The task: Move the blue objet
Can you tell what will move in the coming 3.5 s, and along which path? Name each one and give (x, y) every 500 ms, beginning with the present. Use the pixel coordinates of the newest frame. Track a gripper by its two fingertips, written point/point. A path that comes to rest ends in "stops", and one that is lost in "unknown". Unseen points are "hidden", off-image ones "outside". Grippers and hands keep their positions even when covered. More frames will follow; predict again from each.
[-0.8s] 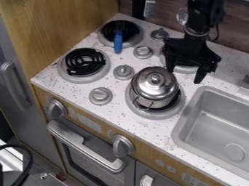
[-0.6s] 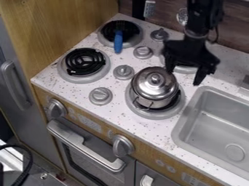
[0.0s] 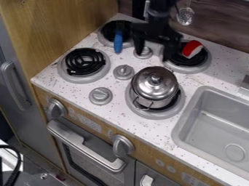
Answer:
blue-handled fork: (119, 38) (119, 38) (119, 38) (117, 39) (115, 40) (110, 47) (106, 54) (102, 60)
black robot gripper: (139, 54)/(165, 61) (116, 43)/(140, 47) (107, 48)/(129, 50) (106, 52)/(123, 52) (110, 54)/(119, 54) (105, 60)/(113, 60) (101, 66)/(108, 66) (97, 70)/(103, 71)

